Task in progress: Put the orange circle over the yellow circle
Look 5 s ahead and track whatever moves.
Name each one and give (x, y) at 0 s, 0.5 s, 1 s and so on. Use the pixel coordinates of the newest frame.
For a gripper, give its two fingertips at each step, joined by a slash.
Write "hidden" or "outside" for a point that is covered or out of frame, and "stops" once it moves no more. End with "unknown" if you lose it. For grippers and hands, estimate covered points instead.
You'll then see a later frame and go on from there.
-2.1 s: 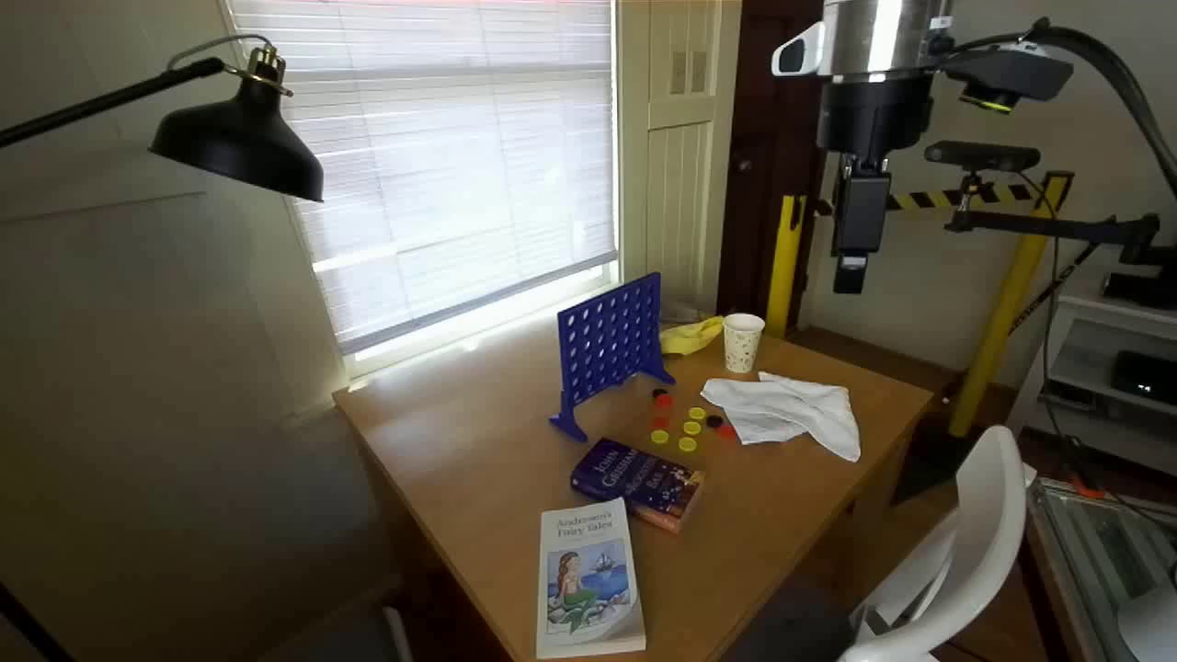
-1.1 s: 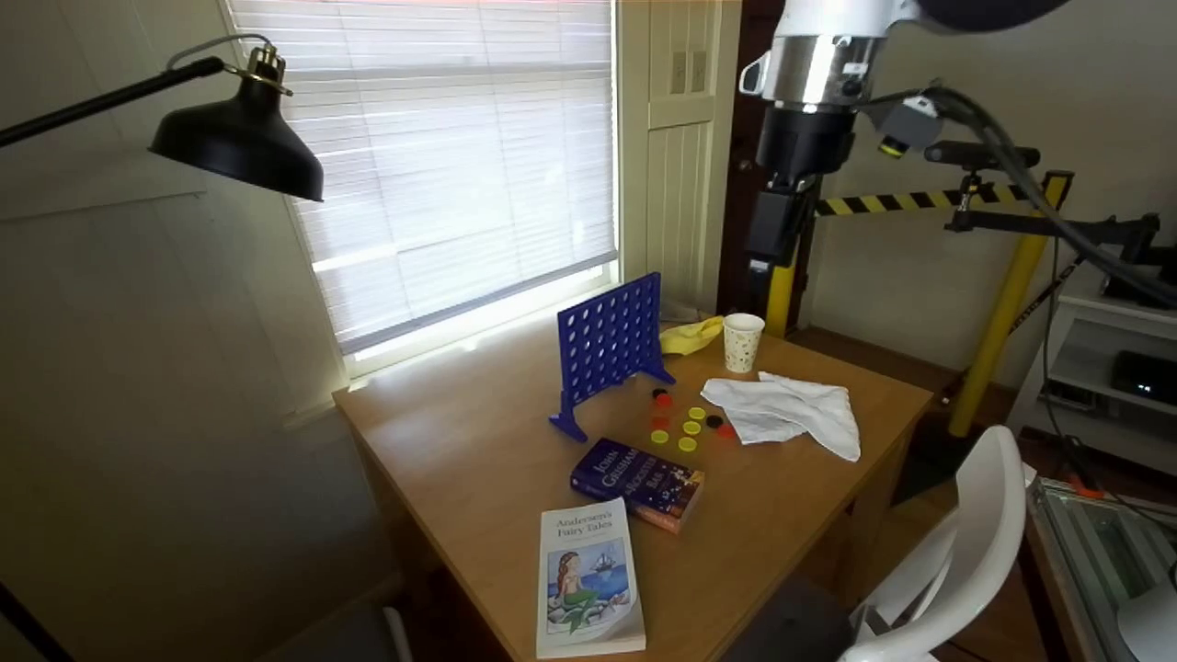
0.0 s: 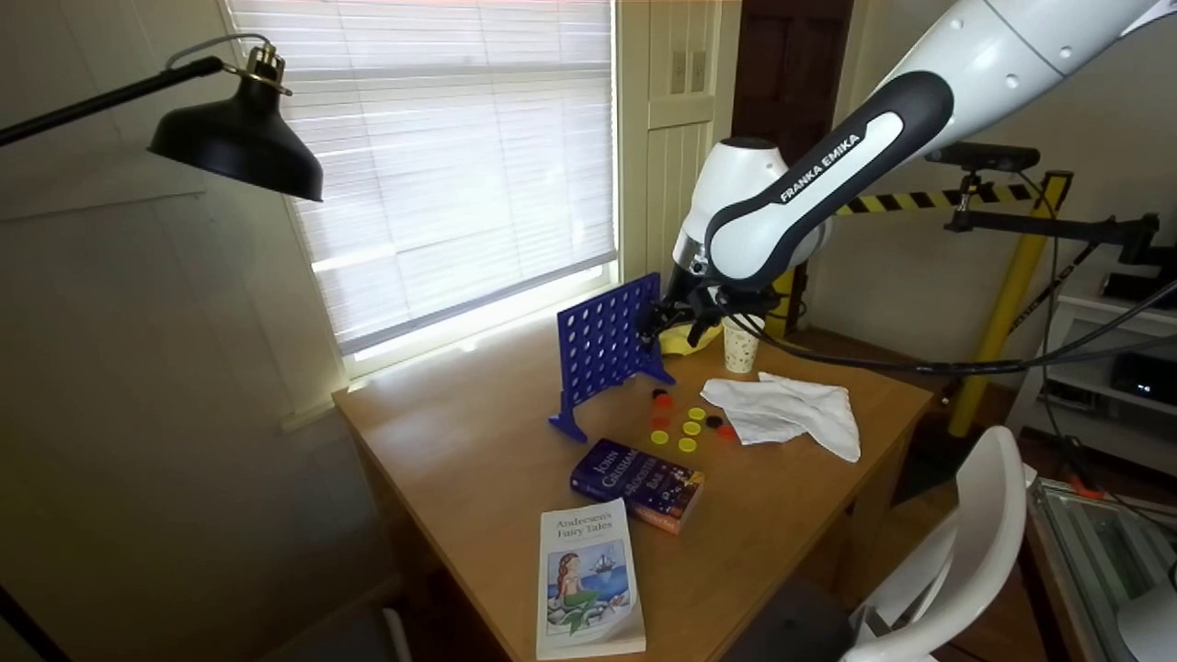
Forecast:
gripper: (689, 344)/(647, 351) (687, 344)/(646, 351) (698, 364)/(658, 372) (693, 381)/(653, 388) (693, 386)/(653, 392) (689, 390)/(649, 397) (685, 393)/(646, 399) (681, 394)/(646, 399) (677, 395)/(646, 400) (670, 396)/(652, 399) (666, 390)/(651, 393)

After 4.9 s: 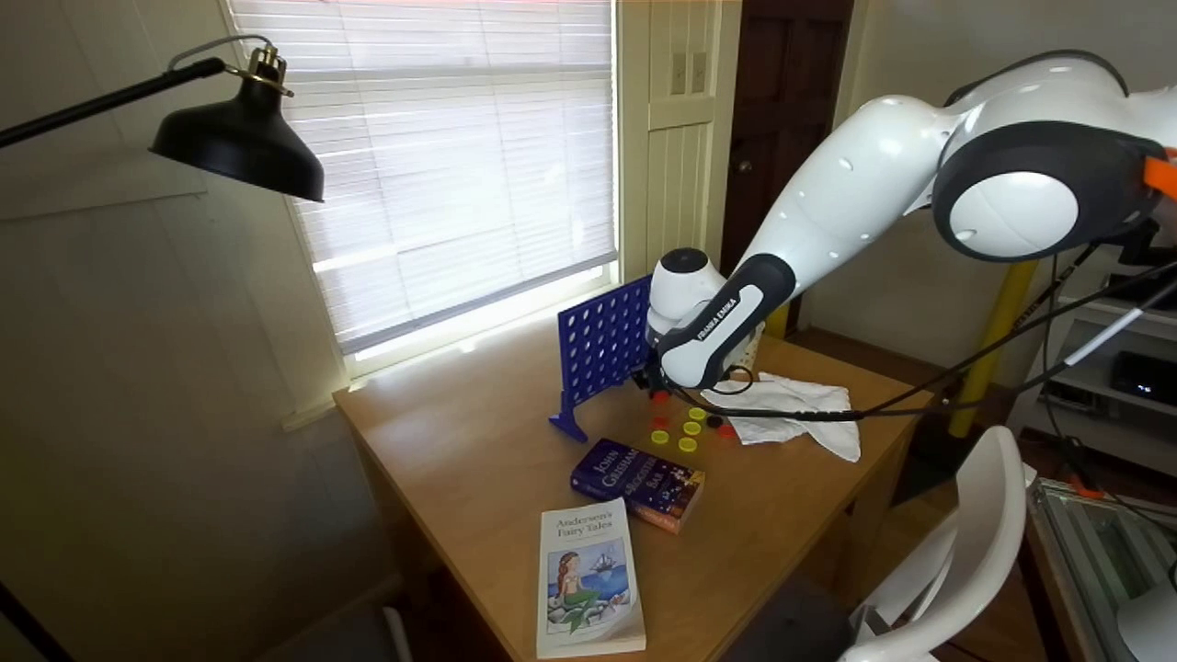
orange disc: (662, 397) (683, 392) (702, 396) (705, 405) (699, 415) (696, 420) stops
gripper: (666, 391)/(651, 394) (687, 387)/(671, 392) (716, 388)/(700, 394) (713, 399)/(698, 405) (706, 412)/(691, 418) (702, 414)/(687, 420) stops

